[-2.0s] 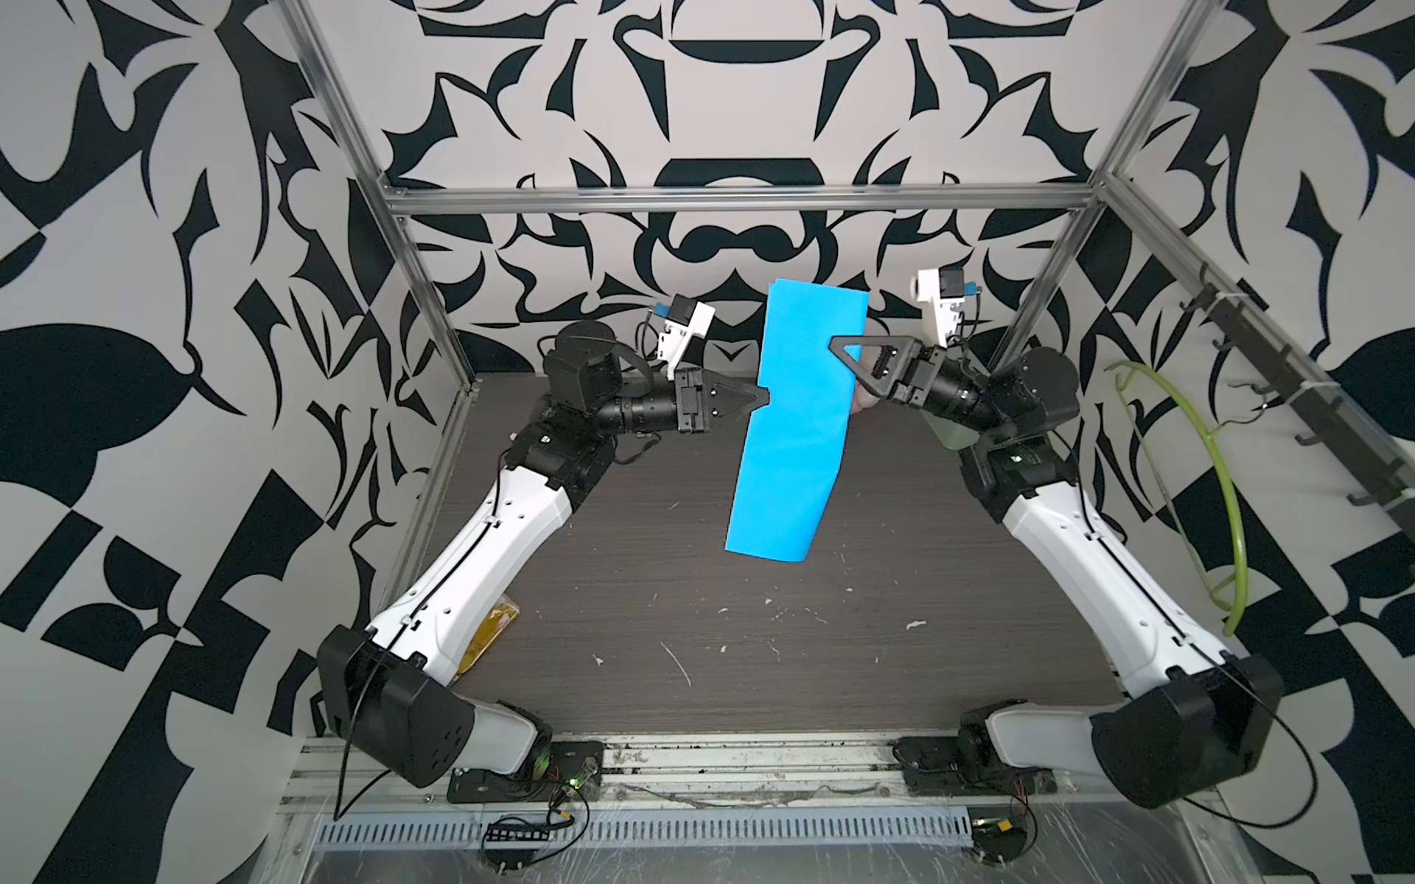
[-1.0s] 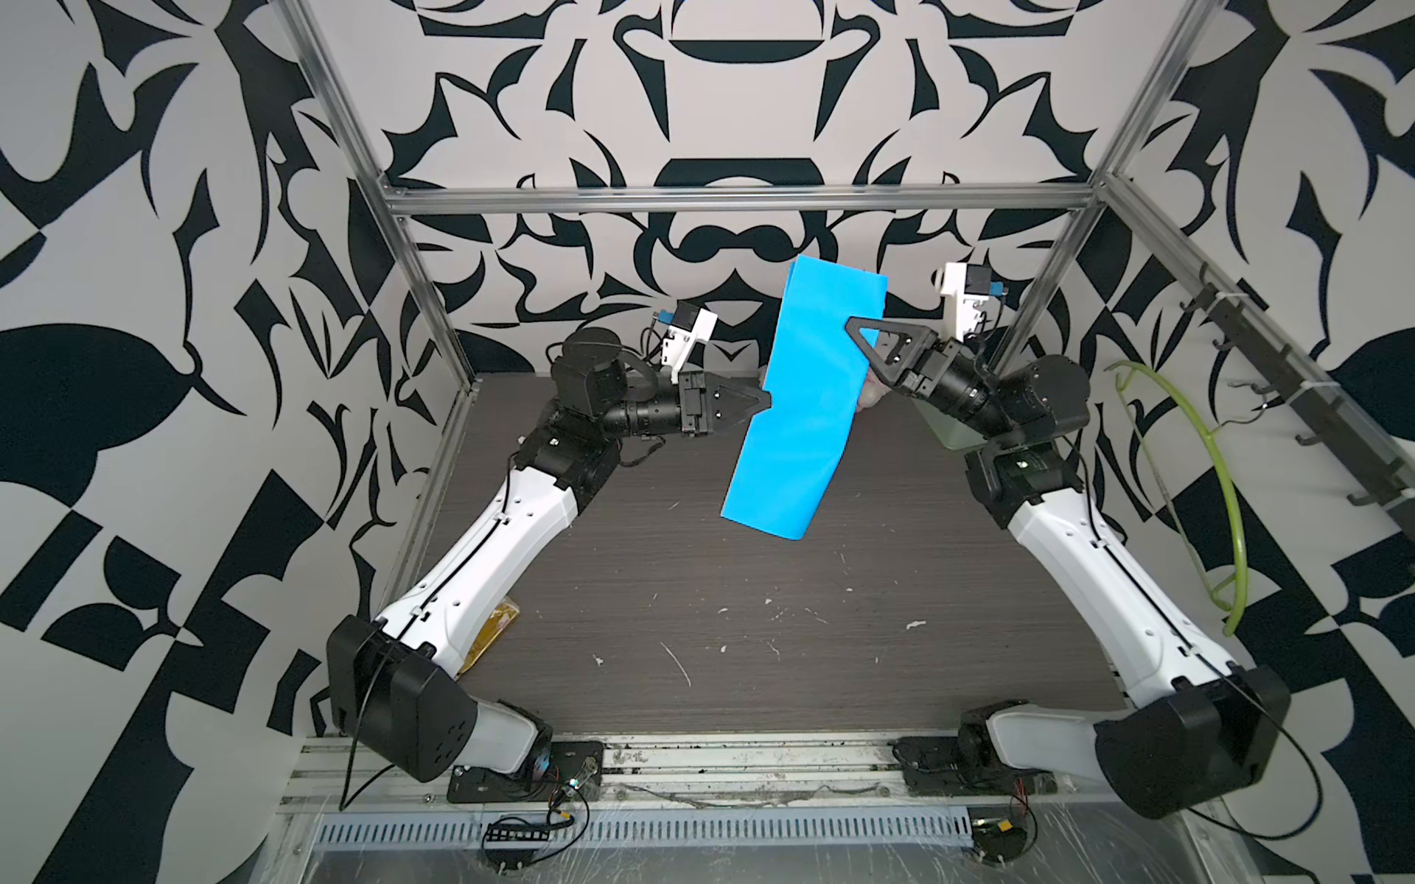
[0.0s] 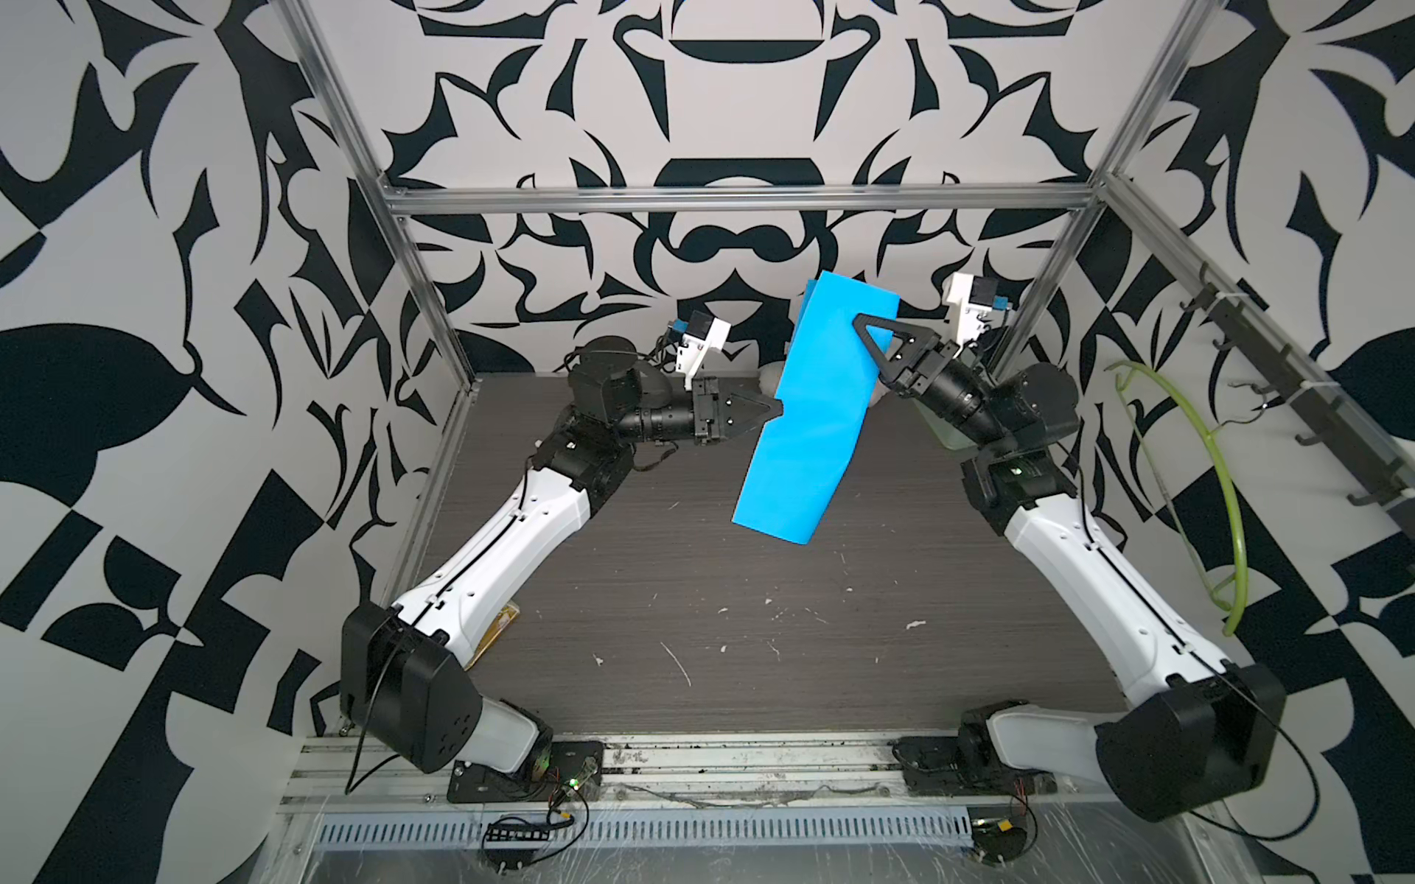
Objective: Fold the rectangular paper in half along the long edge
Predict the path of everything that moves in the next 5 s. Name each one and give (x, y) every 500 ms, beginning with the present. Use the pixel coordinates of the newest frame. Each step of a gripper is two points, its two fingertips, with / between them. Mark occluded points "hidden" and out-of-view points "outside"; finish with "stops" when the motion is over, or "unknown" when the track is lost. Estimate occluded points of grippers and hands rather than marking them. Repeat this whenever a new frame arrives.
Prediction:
blue folded paper: (820, 409) (824, 412) (823, 415) (817, 410) (818, 395) (803, 390) (800, 371) (801, 366) (805, 360) stops
robot's left gripper: (782, 410)/(782, 410) (786, 414)/(786, 413) (784, 419)/(785, 418) (782, 417)/(783, 416) (777, 401)/(777, 401) (768, 394)/(769, 394) (767, 375)/(767, 375) stops
robot's right gripper: (858, 318)/(856, 321) (859, 313)/(858, 315) (872, 303)/(873, 305) (876, 308)/(875, 309) (907, 332)/(907, 333) (919, 319)/(916, 322) (852, 349)/(840, 354) (832, 367)/(831, 368) (837, 353)/(836, 353) (839, 323)/(839, 323) (852, 294)/(851, 294)

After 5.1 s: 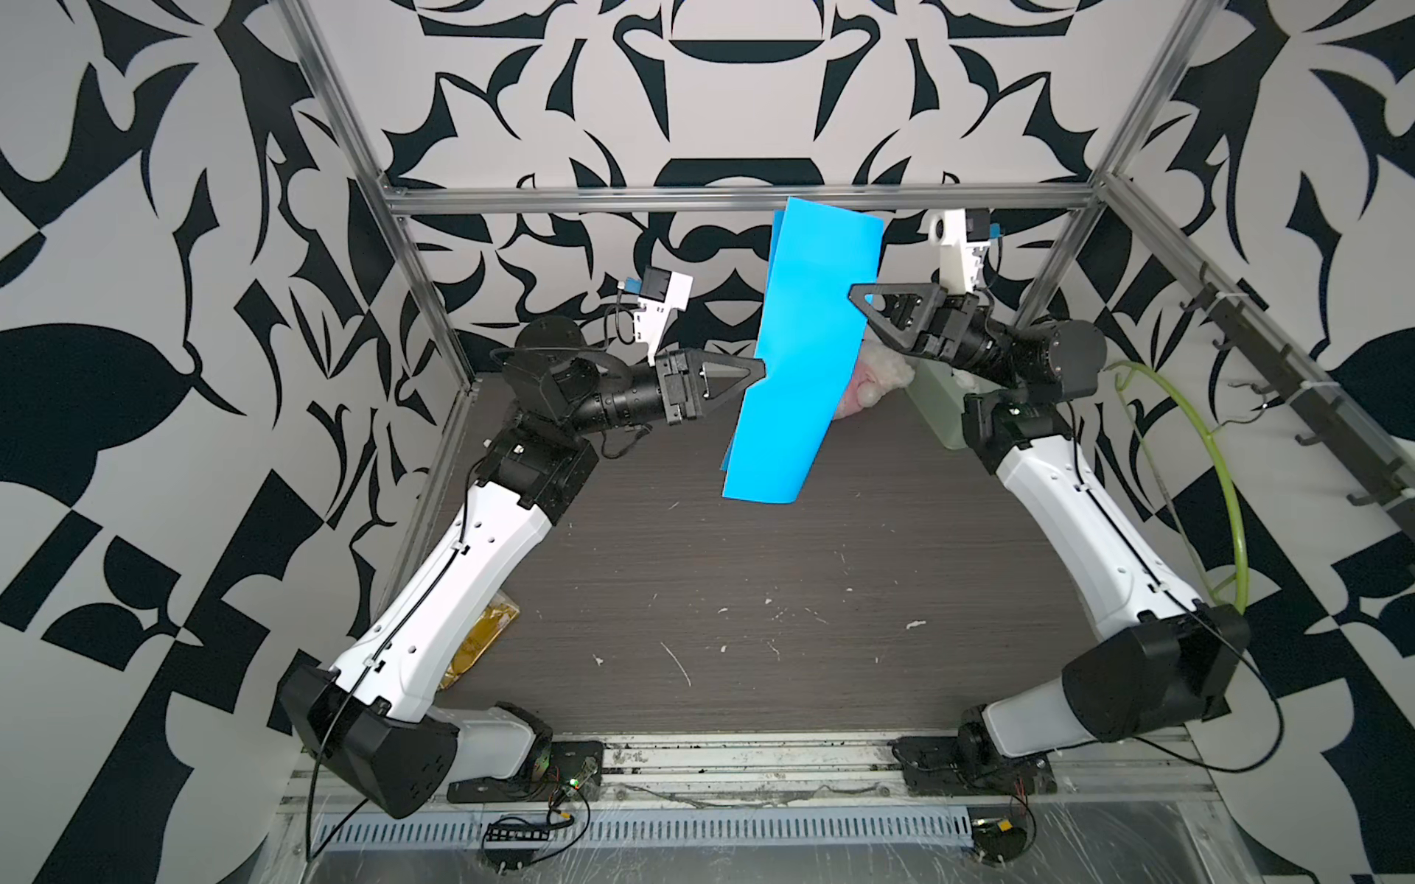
blue folded paper: (805, 351) (805, 354) (805, 350) (807, 355) (803, 353) (807, 344) (812, 326) (804, 312) stops
robot's left gripper: (765, 371)/(766, 371) (764, 371)/(765, 371) (763, 368)/(764, 368) (763, 372)/(763, 372) (762, 374)/(762, 374) (763, 352)/(763, 352) (769, 341)/(769, 341) (760, 335)/(760, 335) (750, 332)/(751, 333) (761, 326)/(761, 326) (764, 324)/(764, 324)
robot's right gripper: (853, 290)/(850, 290) (859, 277)/(858, 277) (864, 257)/(863, 257) (878, 240)/(877, 240) (885, 230)/(879, 231) (859, 279)/(846, 284) (855, 323)/(841, 327) (848, 335)/(837, 339) (854, 345)/(842, 347) (840, 338)/(829, 340) (831, 335)/(830, 335)

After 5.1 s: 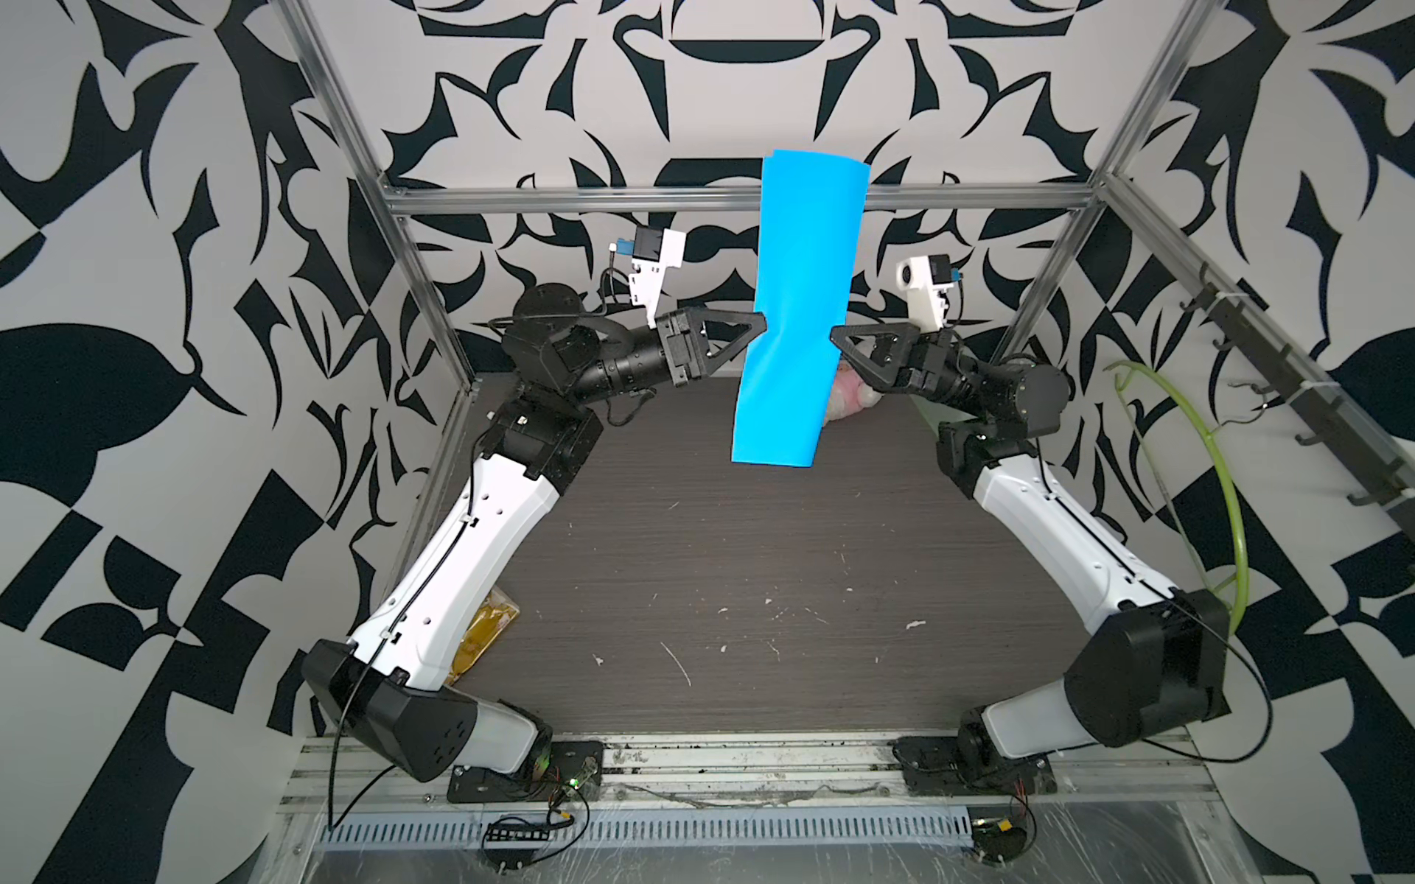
blue folded paper: (798, 309) (799, 316) (798, 323) (800, 326) (798, 321) (798, 323) (798, 316) (795, 322) (781, 312) (781, 372) (773, 506)
robot's left gripper: (765, 324)/(766, 324) (763, 323)/(764, 323) (763, 323)/(764, 323) (764, 325)/(764, 325) (763, 325)/(763, 325) (764, 328)/(765, 328) (762, 326)/(763, 326) (761, 328)/(762, 328) (757, 324)/(758, 324) (735, 337)/(736, 337) (771, 539)/(772, 539)
robot's right gripper: (830, 335)/(829, 335) (831, 341)/(830, 341) (823, 368)/(822, 368) (817, 390)/(817, 391) (813, 409)/(811, 410) (809, 426)/(809, 426) (806, 440)/(805, 440) (806, 448)/(806, 448) (803, 462)/(803, 462) (891, 442)/(917, 448) (873, 461)/(904, 465)

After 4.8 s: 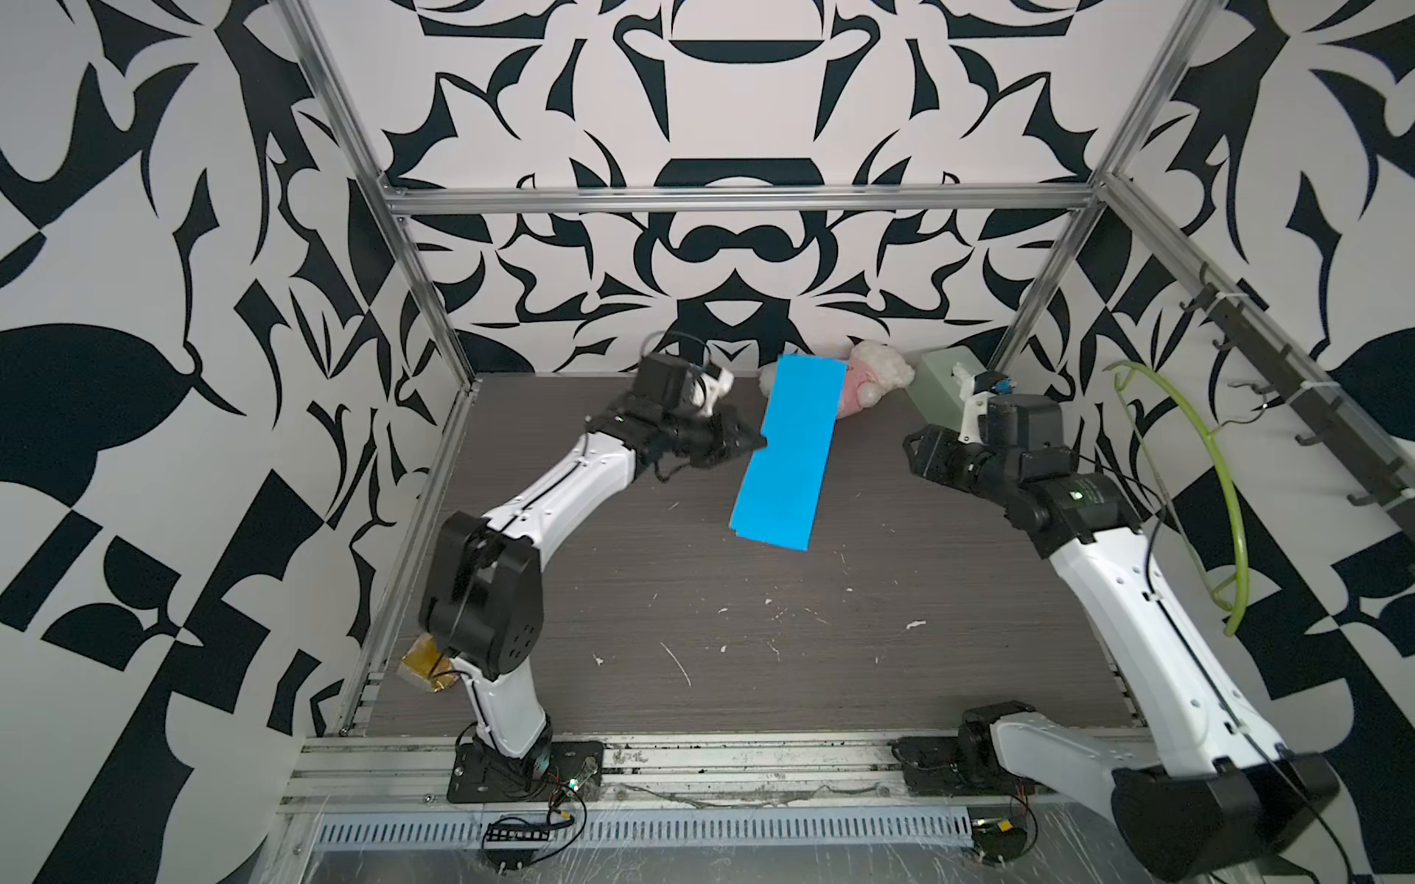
blue folded paper: (789, 451) (754, 570) (758, 583) stops
robot's left gripper: (766, 443)/(767, 442) (735, 560)/(739, 558) (659, 521)/(714, 512) (548, 510)/(611, 506) (526, 521)/(583, 516) (529, 508)/(583, 504) stops
robot's right gripper: (904, 441)/(933, 451) (871, 464)/(913, 469) (912, 464)/(980, 477) (938, 469)/(1009, 475) (951, 488)/(1017, 500) (902, 515)/(960, 516) (886, 517)/(940, 515) stops

